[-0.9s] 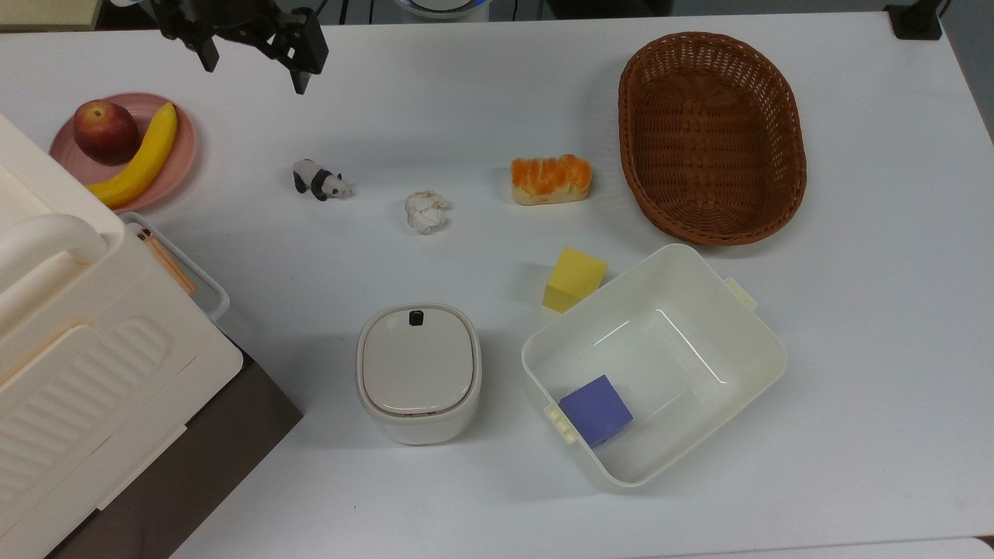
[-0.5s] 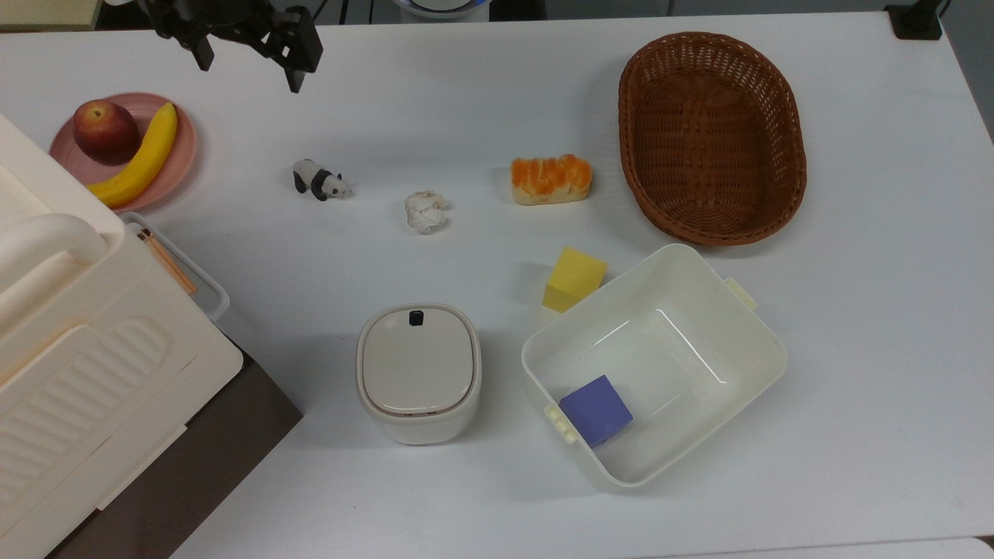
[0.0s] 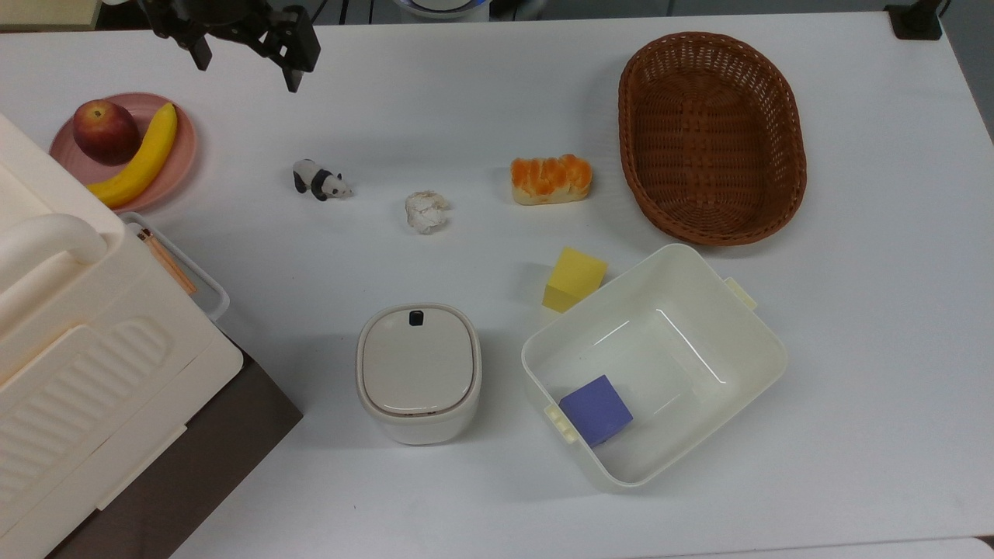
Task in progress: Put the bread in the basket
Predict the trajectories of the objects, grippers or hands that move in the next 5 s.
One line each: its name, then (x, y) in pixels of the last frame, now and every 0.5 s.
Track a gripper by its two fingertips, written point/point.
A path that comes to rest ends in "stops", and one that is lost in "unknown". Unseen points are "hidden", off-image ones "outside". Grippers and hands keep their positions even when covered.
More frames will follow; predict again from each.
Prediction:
gripper: (208, 67)/(291, 87) (208, 67)/(292, 87) (213, 69)/(297, 88) (235, 75)/(316, 91) (283, 96)/(361, 105) (330, 104)/(391, 138) (404, 123)/(453, 167) (458, 147)/(502, 189) (514, 162)/(556, 204) (551, 164)/(594, 204) (555, 173)/(586, 194)

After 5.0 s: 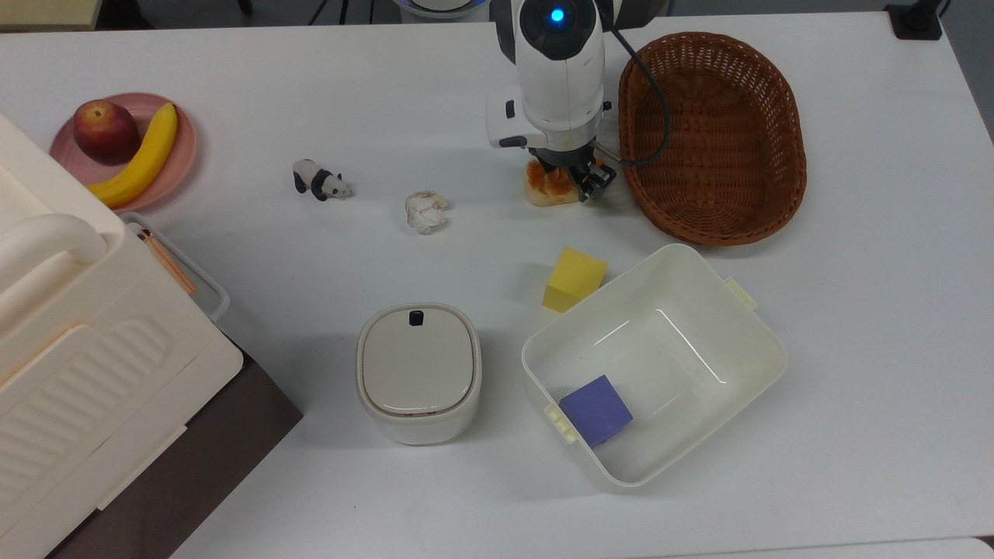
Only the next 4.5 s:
golden bread roll: (564, 179) (546, 177) (544, 177) (544, 177) (544, 177) (549, 176) (608, 138) (692, 134) (721, 205) (721, 205)
gripper: (554, 172)/(588, 195) (555, 180)/(559, 183) (540, 138)/(557, 147) (516, 136)/(570, 169) (515, 162)/(566, 194) (528, 176)/(554, 190) (589, 143)/(612, 151) (652, 111)/(708, 130) (649, 116)/(716, 138) (510, 135)/(581, 153)

